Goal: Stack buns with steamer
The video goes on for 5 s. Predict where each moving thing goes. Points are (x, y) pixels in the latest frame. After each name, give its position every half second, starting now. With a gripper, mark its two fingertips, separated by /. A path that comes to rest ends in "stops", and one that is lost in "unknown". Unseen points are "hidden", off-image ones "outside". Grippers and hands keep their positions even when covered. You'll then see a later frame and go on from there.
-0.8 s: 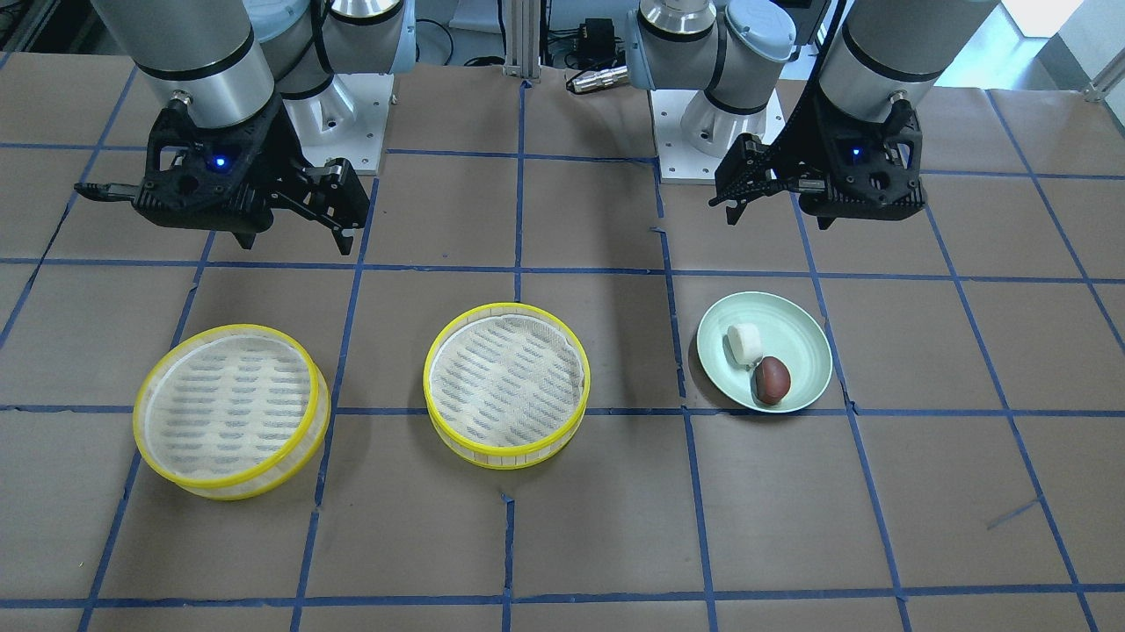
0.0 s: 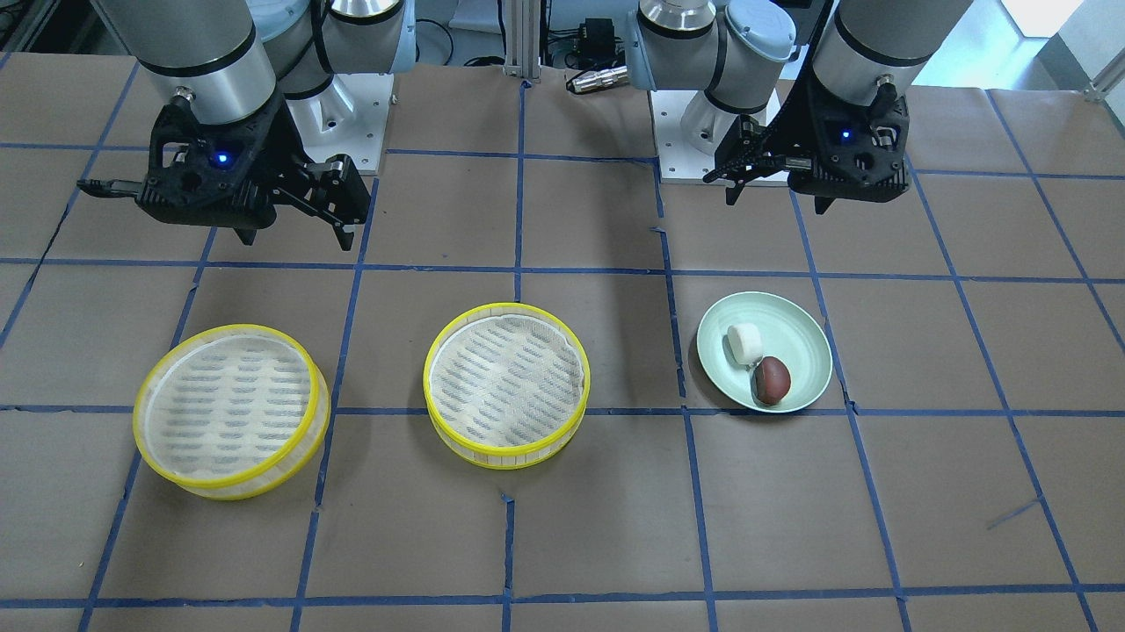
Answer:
yellow-rimmed steamer tray: (232, 411) (232, 411) (232, 411) (231, 411) (226, 412) (221, 412) (224, 408) (246, 389) (279, 372) (427, 369) (507, 366)
white bun: (744, 342) (744, 342) (744, 342) (733, 343) (696, 348) (658, 352) (615, 358) (554, 372) (499, 384) hidden hidden
robot's left gripper: (814, 209)/(734, 202) (823, 251)/(755, 243) (795, 316)/(736, 311) (779, 341)/(728, 338) (762, 342)/(739, 341) (701, 348)/(695, 348) (563, 338)/(548, 341) (571, 336)/(510, 345) (709, 369)/(644, 370) (817, 379)/(756, 371) (803, 385)/(761, 379)
robot's right gripper: (348, 247)/(260, 243) (342, 258)/(260, 251) (271, 343)/(196, 344) (186, 397)/(114, 404) (169, 417)/(119, 422) (150, 419)/(144, 420) (115, 415)/(108, 416) (97, 371)/(90, 372) (252, 371)/(245, 371) (400, 352)/(394, 351) (425, 350)/(419, 349)

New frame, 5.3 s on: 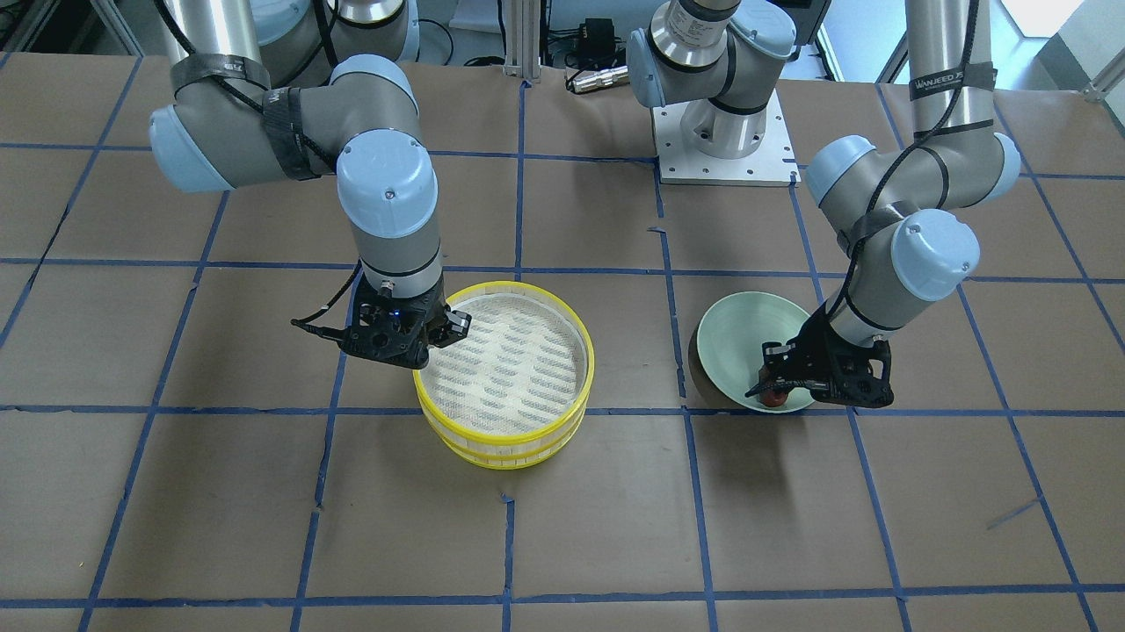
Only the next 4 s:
brown bun: (773, 386) (667, 364) (568, 345) (556, 360) (544, 375) (536, 384) stops
robot's left gripper: (784, 386)/(773, 385) (687, 374)/(684, 374) (575, 343)/(572, 343) (559, 347)/(548, 347) (591, 342)/(522, 339) (735, 311)/(658, 299) (842, 208)/(758, 200) (845, 197)/(761, 190) (843, 198)/(760, 191)
robot's right gripper: (426, 350)/(421, 349) (427, 348)/(422, 347) (428, 348)/(422, 347) (450, 345)/(399, 335) (386, 265)/(324, 256) (339, 200)/(269, 197) (325, 204)/(252, 203) (331, 200)/(245, 199) (334, 199)/(241, 197)

